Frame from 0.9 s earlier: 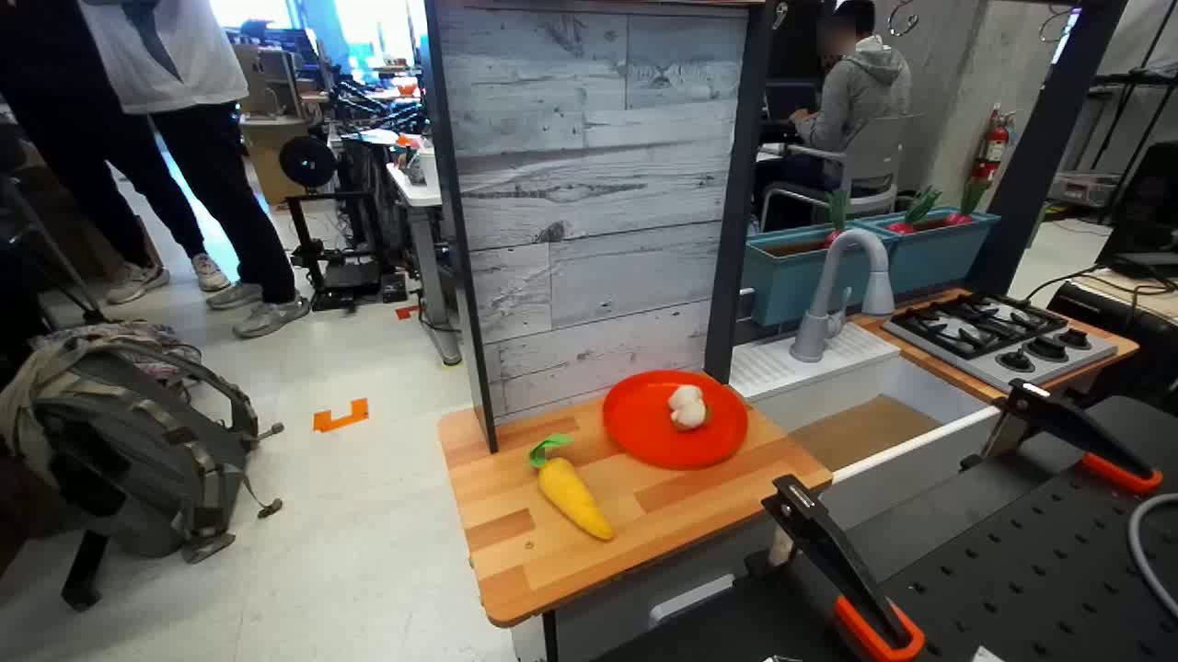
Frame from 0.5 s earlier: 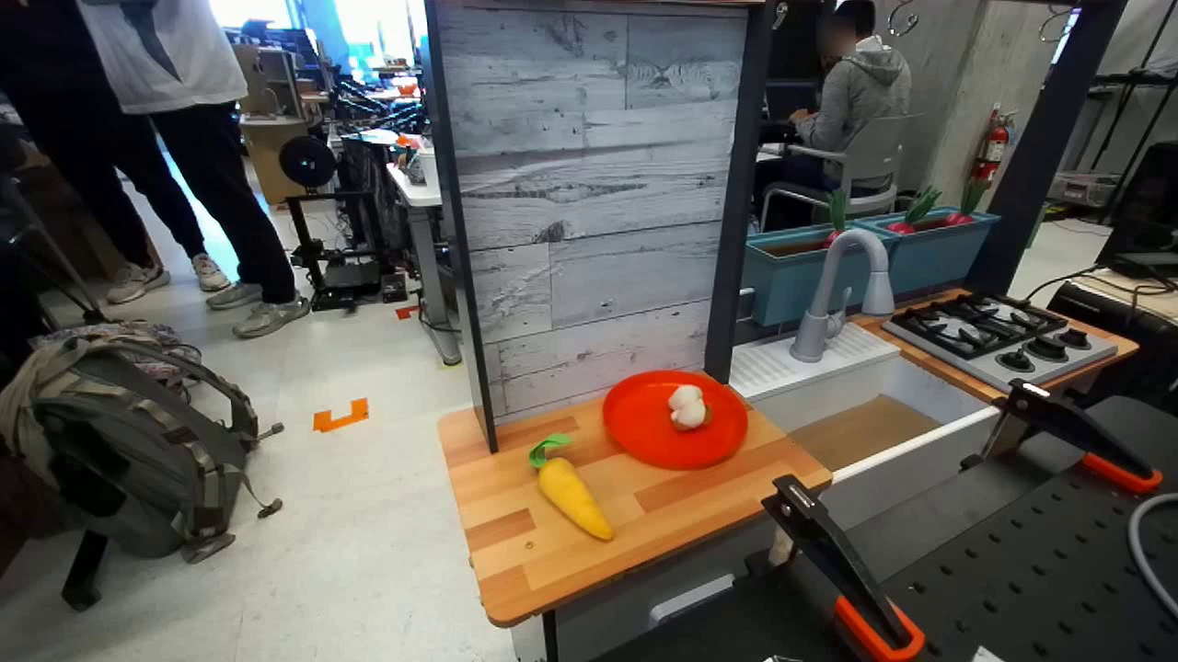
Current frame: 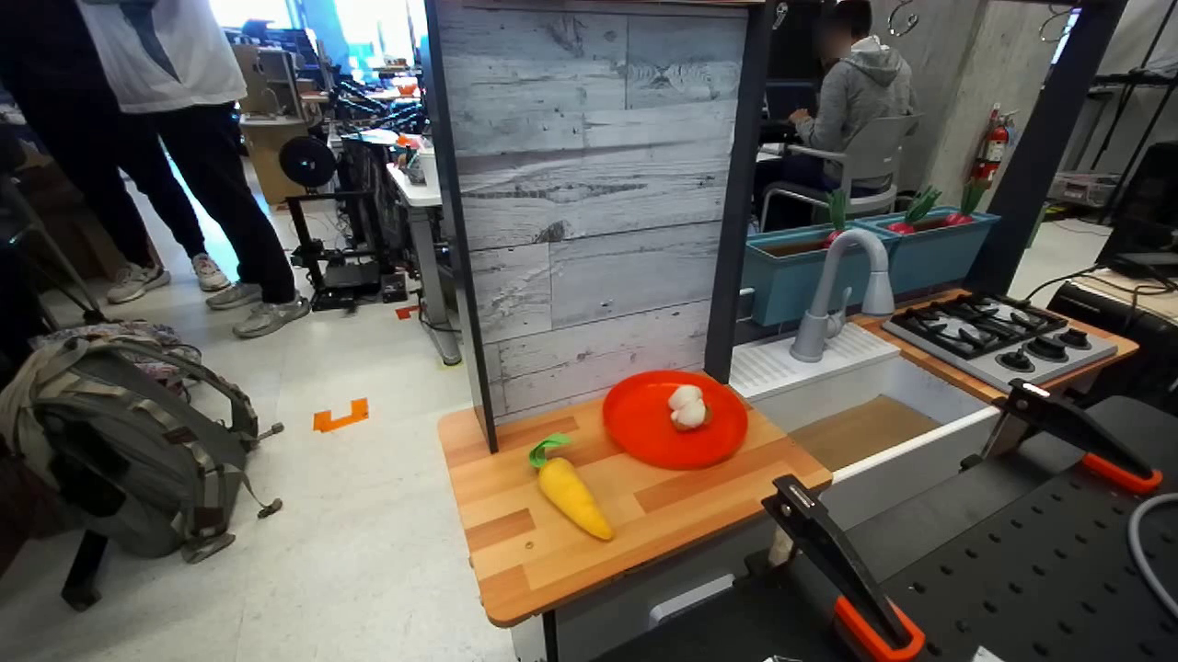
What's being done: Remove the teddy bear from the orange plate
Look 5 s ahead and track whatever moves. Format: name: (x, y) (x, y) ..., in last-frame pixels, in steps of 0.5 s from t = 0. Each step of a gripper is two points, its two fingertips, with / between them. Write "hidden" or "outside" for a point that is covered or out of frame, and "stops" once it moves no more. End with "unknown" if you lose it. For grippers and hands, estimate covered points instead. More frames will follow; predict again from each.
small white teddy bear: (687, 406) (687, 406) (687, 406) (687, 406) (687, 406) (687, 406) (687, 406) (687, 406) (690, 403) (706, 402) (742, 415)
gripper: outside outside (1064, 44)/(959, 8) (878, 216)/(786, 201) (775, 314)/(696, 307) (737, 368)/(666, 364) (728, 396)/(661, 395) (714, 414)/(669, 415) (695, 415)/(683, 415) (717, 404)/(706, 404) (782, 400)/(771, 401)

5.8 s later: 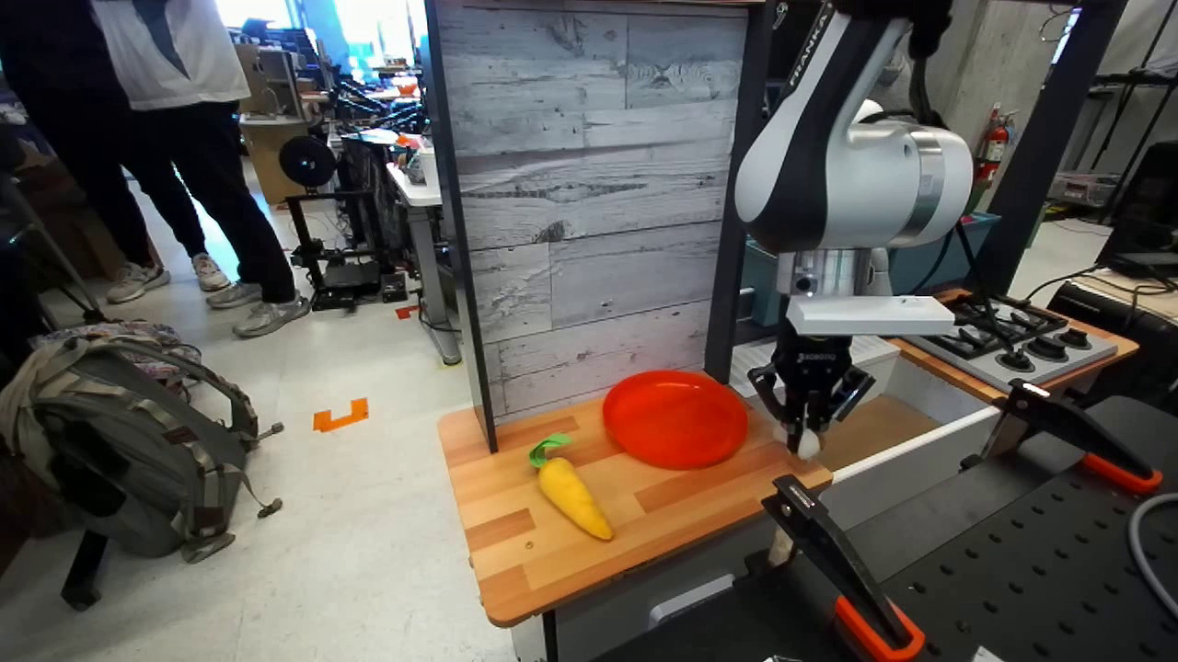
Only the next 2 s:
gripper: (810, 449)/(798, 450) (799, 455)/(787, 456) (801, 443)/(765, 445) (815, 426)/(746, 429) (814, 390)/(745, 392)

